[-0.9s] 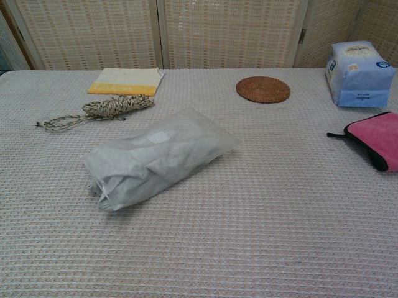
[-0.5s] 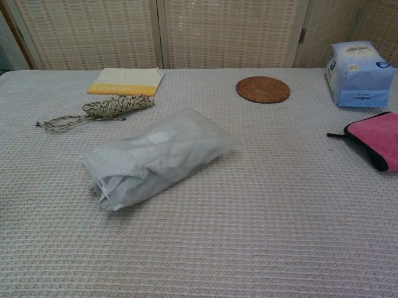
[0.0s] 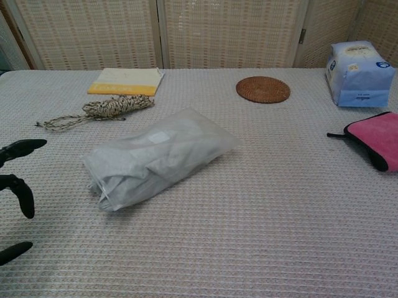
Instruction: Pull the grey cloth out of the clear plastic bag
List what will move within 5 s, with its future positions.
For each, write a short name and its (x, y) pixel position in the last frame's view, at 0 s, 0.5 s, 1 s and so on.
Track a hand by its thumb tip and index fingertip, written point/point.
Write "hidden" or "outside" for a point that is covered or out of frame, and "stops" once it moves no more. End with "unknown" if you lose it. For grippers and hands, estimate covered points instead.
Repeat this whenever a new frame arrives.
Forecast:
grey cloth: (152, 163) (152, 163) (152, 163) (152, 165) (152, 165) (152, 165) (152, 164) (149, 168) (148, 173) (149, 171) (149, 169)
clear plastic bag: (159, 158) (159, 158) (159, 158) (159, 159) (159, 160) (160, 160) (160, 159) (157, 163) stops
left robot hand: (31, 244)/(30, 217) (74, 219)/(83, 192) (96, 214)/(101, 192) (98, 217)/(101, 198) (102, 218)/(104, 201) (104, 214)/(105, 203) (104, 210)/(105, 204) (97, 214)/(98, 208) (98, 222)/(100, 216) (99, 215)/(101, 209) (99, 207)/(101, 201)
right robot hand: outside outside outside outside outside outside outside outside (397, 156)/(393, 136) (289, 163)/(286, 143) (246, 155)/(244, 141)

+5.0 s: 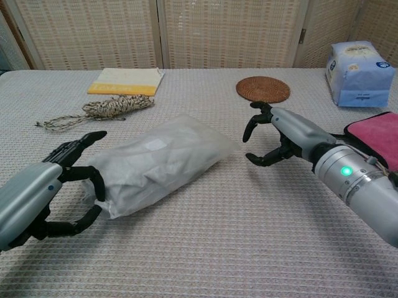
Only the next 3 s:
grey cloth: (149, 169) (149, 166) (152, 163) (140, 160) (103, 183) (96, 190) (96, 191)
clear plastic bag: (157, 165) (158, 162) (164, 159) (200, 141) (257, 131) (269, 136) (269, 138)
left robot hand: (99, 207)/(101, 201) (95, 197)/(97, 191) (90, 190)/(92, 185) (55, 173)/(57, 168) outside outside outside
right robot hand: (246, 155)/(244, 141) (231, 150)/(230, 140) (235, 143)/(234, 138) (274, 123)/(274, 120) (333, 108)/(332, 105) (374, 120)/(369, 63) outside

